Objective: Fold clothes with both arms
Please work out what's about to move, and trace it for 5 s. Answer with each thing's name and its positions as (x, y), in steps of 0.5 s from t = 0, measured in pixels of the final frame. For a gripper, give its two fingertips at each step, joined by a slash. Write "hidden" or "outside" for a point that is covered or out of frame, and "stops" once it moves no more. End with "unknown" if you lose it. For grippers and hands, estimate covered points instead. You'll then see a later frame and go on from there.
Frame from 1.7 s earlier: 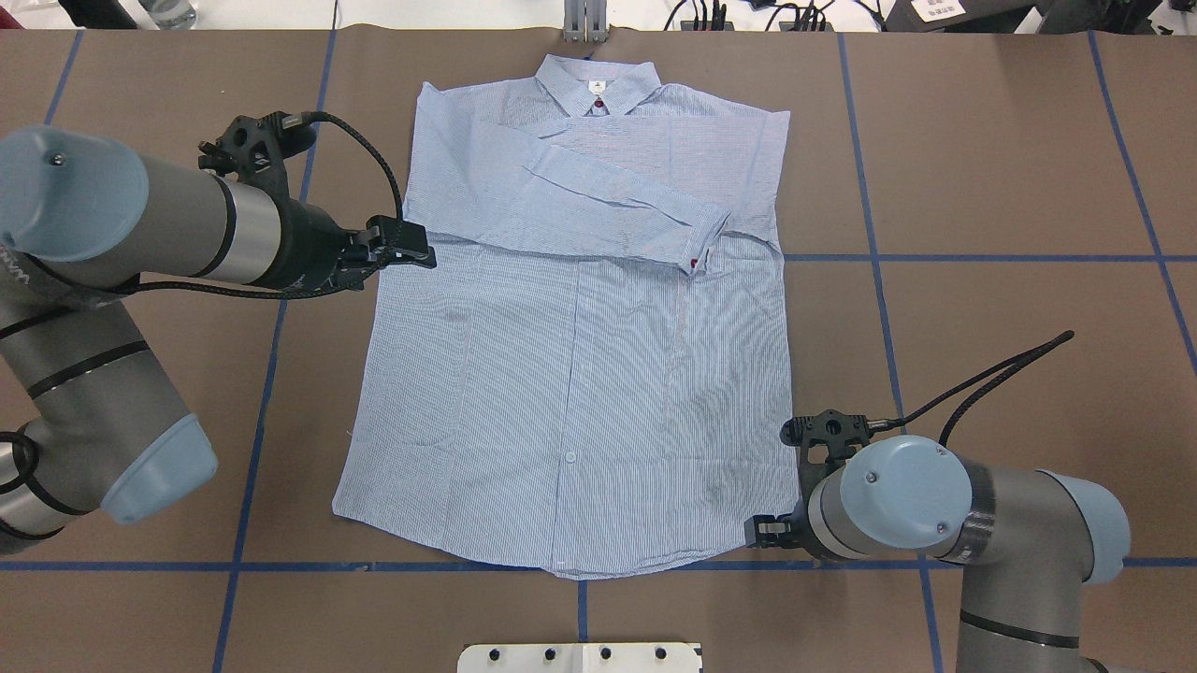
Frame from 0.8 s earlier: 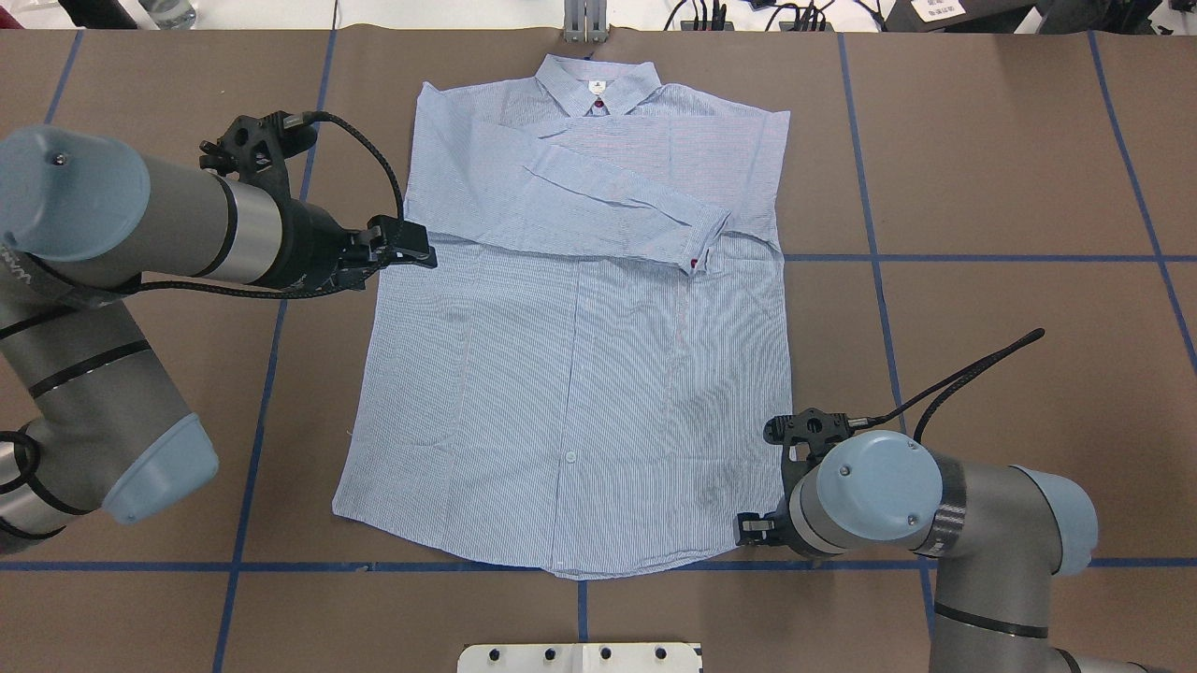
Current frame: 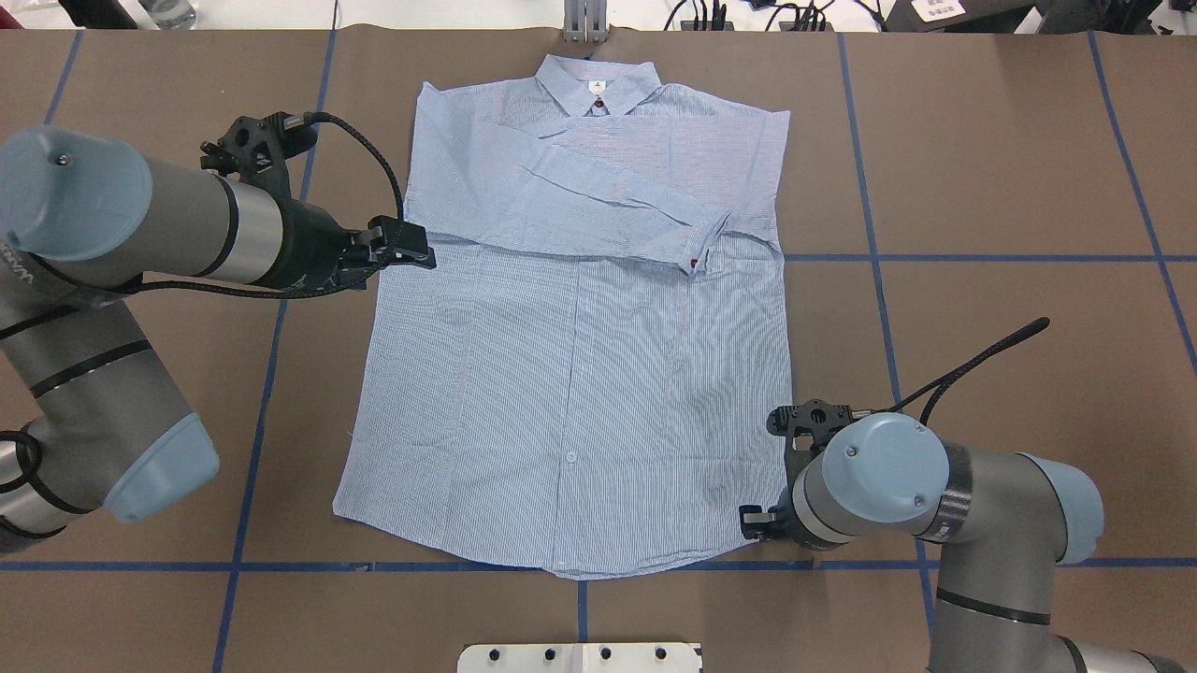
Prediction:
robot's left gripper: (367, 279)/(431, 261) (368, 280)/(431, 262) (368, 280)/(431, 262) (368, 280)/(431, 262) (368, 280)/(430, 262) (367, 281)/(429, 263) (352, 311)/(413, 291) (345, 422)/(406, 402) (332, 475)/(392, 455) (336, 492)/(390, 475) (337, 495)/(386, 480)
robot's right gripper: (762, 532)/(806, 531) (771, 530)/(798, 530) (774, 530)/(803, 530) (775, 531)/(806, 530) (786, 531)/(796, 531) (787, 523)/(788, 523) (781, 509)/(783, 509) (778, 496)/(779, 496) stops

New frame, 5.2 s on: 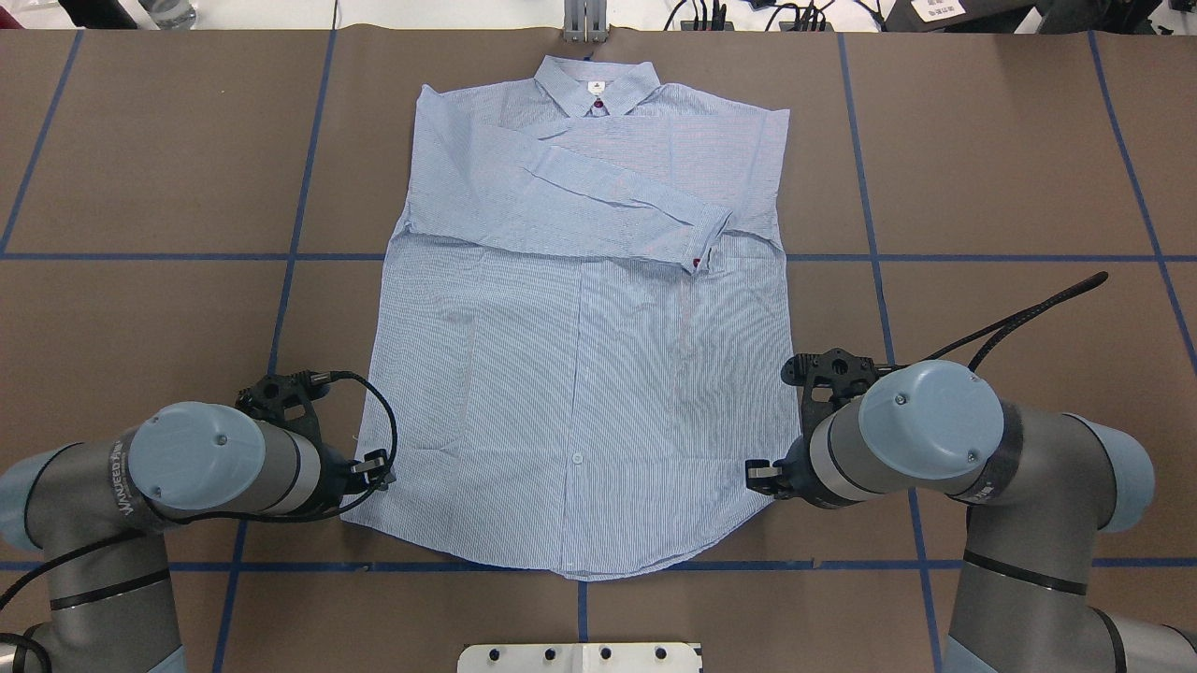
light blue striped shirt: (584, 327) (584, 327) (584, 327) (584, 327) (584, 327) (584, 327) (584, 328) (583, 337) (573, 363) stops
robot's left gripper: (337, 495)/(383, 481) (336, 498)/(379, 484) (334, 501)/(377, 488) (334, 506)/(376, 494) (337, 507)/(372, 497) (350, 504)/(360, 501) (359, 502)/(360, 501) (356, 512)/(358, 511) (358, 578)/(360, 578) (366, 633)/(368, 632) (357, 535)/(359, 535)
robot's right gripper: (778, 489)/(779, 489) (779, 488)/(780, 488) (780, 486)/(782, 486) (781, 486)/(782, 486) (781, 486)/(782, 486) (781, 486)/(782, 486) (781, 483)/(782, 483) (769, 492)/(771, 492) (765, 531)/(767, 531) (788, 568)/(789, 568) (789, 468)/(791, 468)

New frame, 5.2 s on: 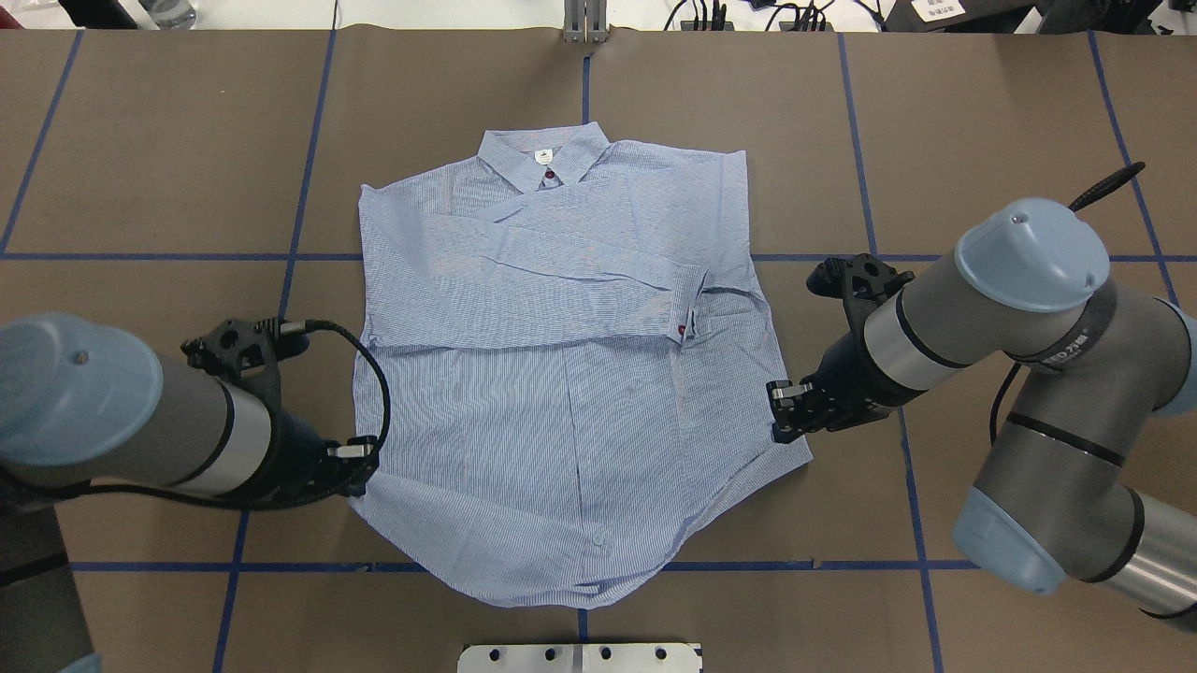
light blue striped shirt: (567, 361) (571, 334) (570, 296) (565, 280) (563, 269) (562, 264) (559, 260) stops
robot's left gripper: (358, 483)/(359, 482) (346, 369)/(348, 369) (351, 296)/(352, 296) (347, 237)/(348, 236) (353, 208)/(354, 208) (358, 188)/(359, 187) (349, 180)/(350, 180) (341, 180)/(342, 180) (340, 180)/(341, 179) (344, 178)/(346, 177) (318, 169)/(362, 161)
robot's right gripper: (777, 434)/(778, 434) (774, 351)/(775, 351) (768, 261)/(770, 262) (746, 204)/(747, 205) (735, 172)/(736, 173) (733, 156)/(734, 157) (736, 152)/(737, 153) (741, 157)/(743, 157) (743, 158)/(745, 158) (744, 158)/(745, 159) (737, 151)/(759, 158)

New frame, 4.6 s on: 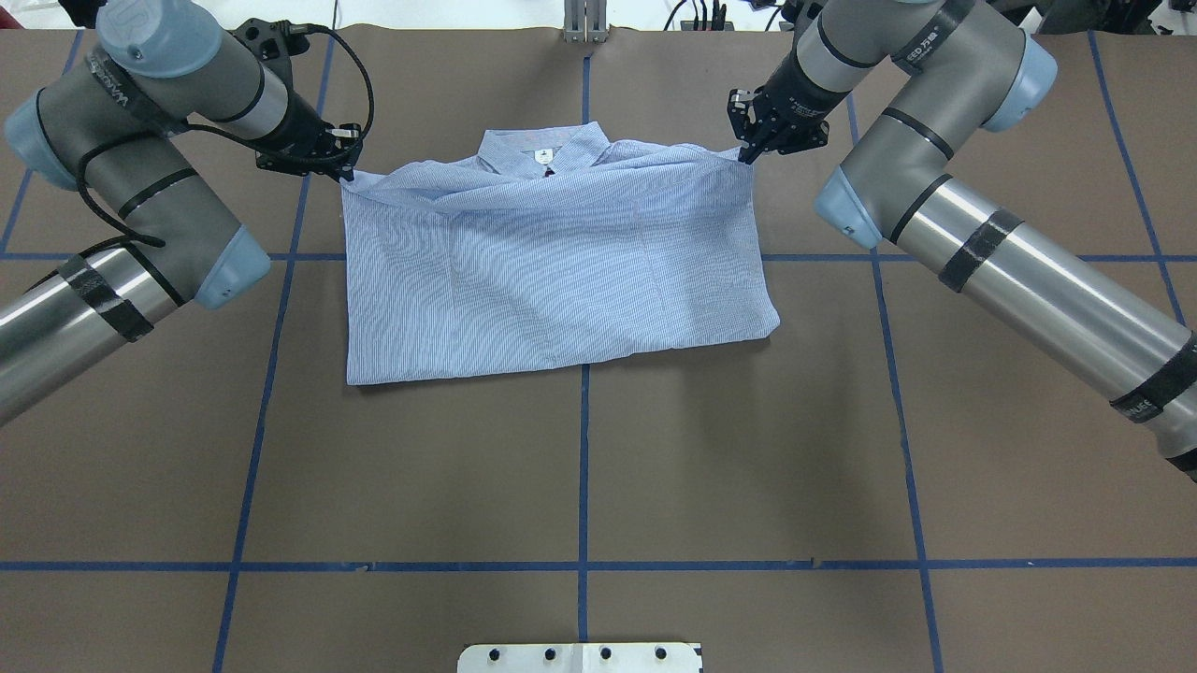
light blue striped shirt: (556, 256) (556, 256) (556, 256) (556, 256) (556, 256) (569, 268) (624, 320) (680, 371) (713, 412) (717, 440) (720, 462)
robot's left gripper: (346, 176)/(348, 176) (309, 165)/(361, 155) (291, 155)/(354, 143) (292, 156)/(355, 144) (292, 155)/(356, 143) (292, 156)/(356, 144) (290, 156)/(354, 143) (291, 151)/(355, 138) (293, 148)/(357, 135) (309, 156)/(374, 144) (399, 286)/(464, 272)
robot's right gripper: (743, 157)/(745, 158) (736, 148)/(764, 158) (720, 162)/(781, 182) (735, 261)/(796, 274) (741, 302)/(797, 312) (751, 313)/(772, 317) (768, 322)/(769, 322) (890, 463)/(891, 463) (872, 639)/(872, 639) (835, 640)/(855, 647) (733, 388)/(798, 422)

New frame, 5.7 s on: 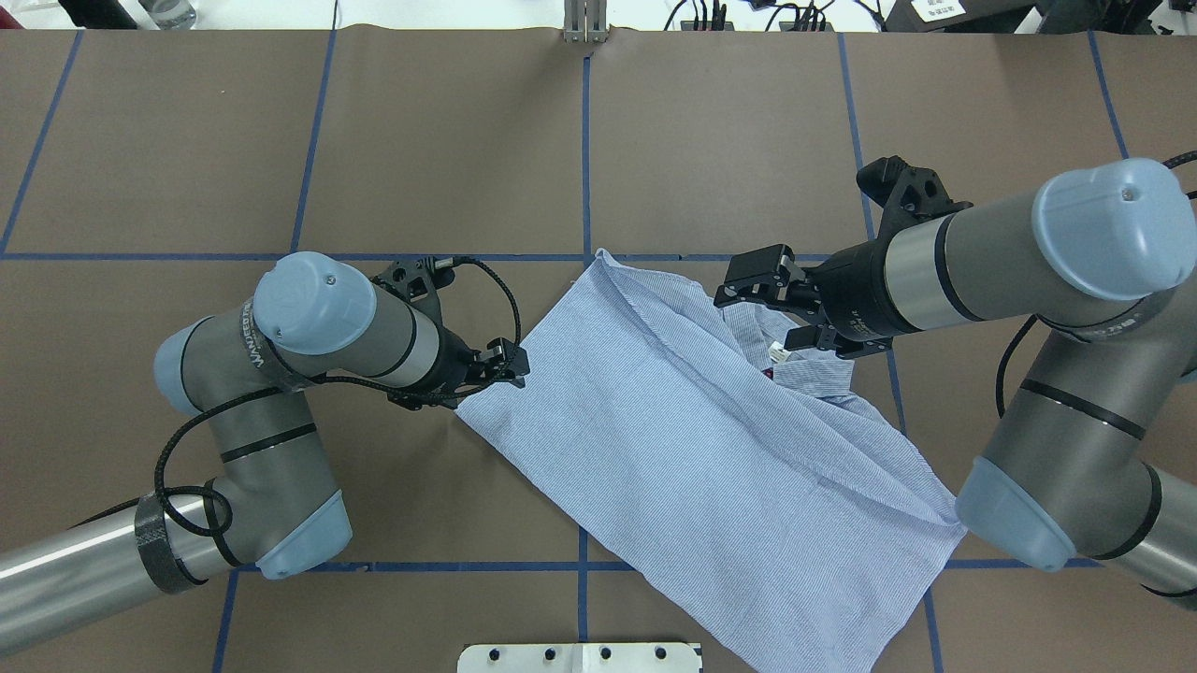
light blue striped shirt: (720, 462) (720, 462) (720, 462) (715, 456) (711, 451) (699, 436) (664, 393) (629, 349) (615, 331) stops
robot's left gripper: (457, 400)/(518, 382) (444, 404)/(505, 386) (451, 415)/(505, 400) (465, 419)/(498, 410) (485, 412)/(485, 412) (464, 340)/(465, 339) (481, 222)/(482, 221) (492, 151)/(493, 151) (508, 130)/(508, 130) (472, 135)/(512, 117) (375, 149)/(428, 127)
robot's right gripper: (719, 299)/(783, 339) (718, 298)/(783, 338) (720, 299)/(784, 338) (721, 300)/(785, 339) (723, 297)/(786, 337) (724, 292)/(787, 331) (722, 277)/(785, 317) (718, 277)/(781, 316) (704, 274)/(767, 312) (693, 276)/(760, 300) (678, 280)/(747, 285)

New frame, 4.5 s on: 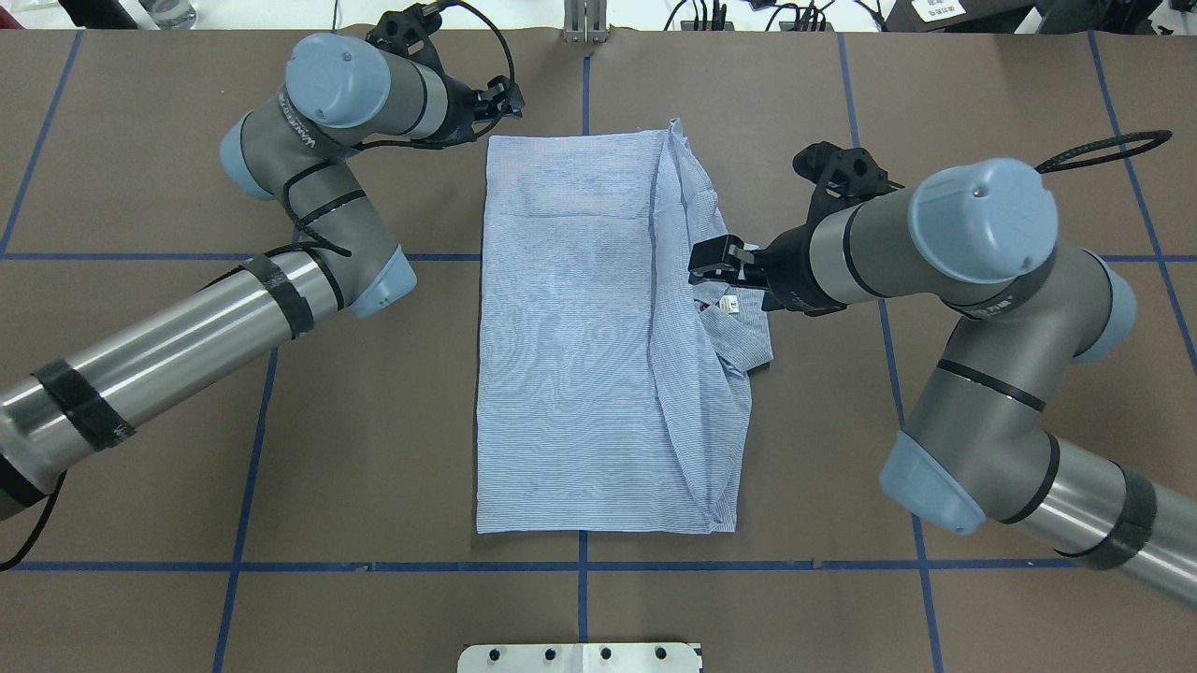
robot's left gripper: (475, 135)/(513, 117) (379, 149)/(432, 127) (315, 158)/(367, 137) (309, 163)/(361, 141) (313, 166)/(365, 145) (315, 167)/(367, 145) (317, 165)/(370, 144) (342, 187)/(393, 161) (408, 340)/(460, 305) (476, 464)/(528, 424) (488, 518)/(543, 481)
robot's right gripper: (694, 276)/(761, 301) (680, 279)/(748, 285) (643, 305)/(709, 298) (652, 335)/(716, 319) (682, 327)/(744, 305) (722, 312)/(784, 287) (782, 295)/(844, 265) (763, 292)/(829, 264) (772, 323)/(844, 304) (755, 334)/(828, 328) (748, 352)/(819, 349)

